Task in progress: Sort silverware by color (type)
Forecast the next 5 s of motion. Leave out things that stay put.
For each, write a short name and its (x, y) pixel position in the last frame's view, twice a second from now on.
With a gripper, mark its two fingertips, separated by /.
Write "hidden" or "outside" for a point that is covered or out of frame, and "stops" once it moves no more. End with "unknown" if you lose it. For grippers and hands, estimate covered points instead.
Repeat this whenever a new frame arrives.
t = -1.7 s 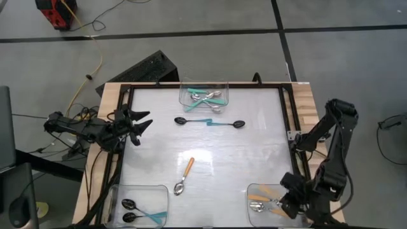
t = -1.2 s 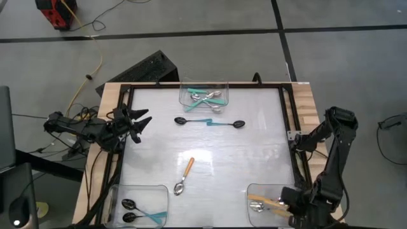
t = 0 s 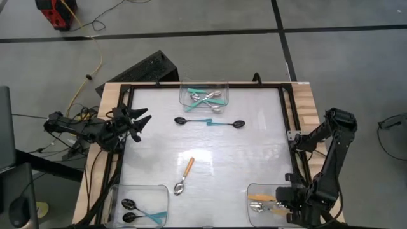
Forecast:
robot's right gripper: (280, 200)/(280, 198) (277, 200)/(277, 198) (279, 201)/(279, 199) (278, 202)/(278, 200) (275, 204)/(275, 202) (273, 204)/(273, 201) (272, 204)/(273, 198) (273, 207)/(274, 199) (274, 211)/(275, 203) (273, 202)/(276, 195) (254, 191)/(255, 183)

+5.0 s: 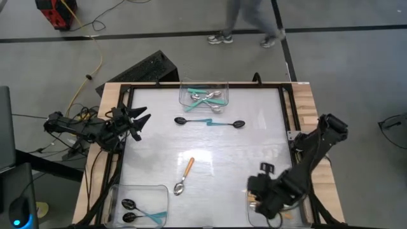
robot's right gripper: (254, 191)/(255, 183) (214, 152)/(216, 144) (174, 151)/(174, 143) (172, 166)/(170, 158) (175, 166)/(173, 155) (181, 169)/(178, 159) (182, 173)/(178, 162) (181, 171)/(177, 161) (181, 172)/(177, 161) (184, 175)/(179, 165) (186, 177)/(180, 168)

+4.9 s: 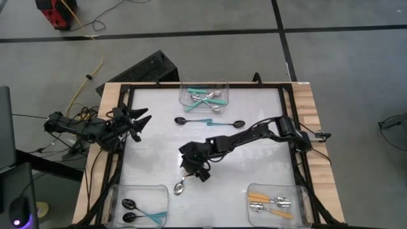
orange-handled spoon: (184, 177) (184, 177) (184, 177) (184, 177) (184, 177) (184, 177) (182, 175) (181, 175) (183, 172) (187, 169) (191, 165)
robot's right gripper: (186, 176)/(180, 167) (184, 177)/(178, 169) (185, 178)/(179, 170) (185, 176)/(179, 168) (187, 177)/(181, 169) (187, 178)/(181, 171) (186, 175)/(184, 172) (186, 174)/(184, 171) (189, 171)/(188, 169) (195, 165)/(194, 163) (196, 163)/(195, 160)

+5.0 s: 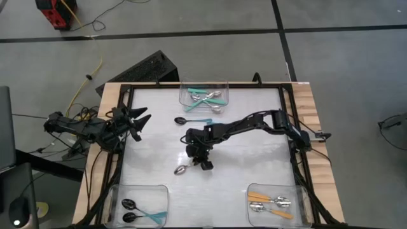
orange-handled spoon: (191, 165) (192, 156) (196, 146) (210, 134) (231, 126) (253, 131) (267, 149) (276, 172) (277, 186) (277, 199) (278, 202)
robot's right gripper: (196, 163)/(195, 160) (195, 154)/(194, 152) (196, 147)/(195, 144) (212, 136)/(211, 133) (231, 127)/(232, 124) (254, 132)/(255, 130) (269, 152)/(270, 149) (280, 175)/(281, 172) (284, 195)/(285, 193) (282, 204)/(282, 202) (281, 206)/(282, 203)

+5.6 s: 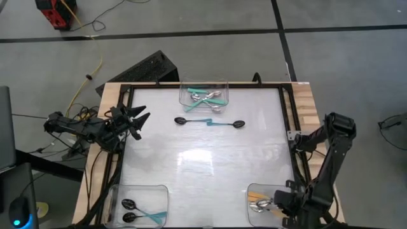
robot's right gripper: (280, 208)/(280, 205) (278, 208)/(279, 205) (278, 207)/(279, 203) (277, 206)/(278, 202) (277, 204)/(278, 200) (276, 208)/(278, 201) (276, 208)/(278, 201) (279, 208)/(281, 203) (270, 200)/(272, 194) (246, 167)/(248, 161) (234, 135)/(238, 130)

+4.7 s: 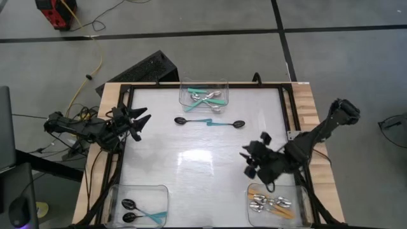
robot's right gripper: (240, 154)/(243, 148) (231, 130)/(233, 124) (224, 128)/(226, 122) (217, 122)/(219, 117) stops

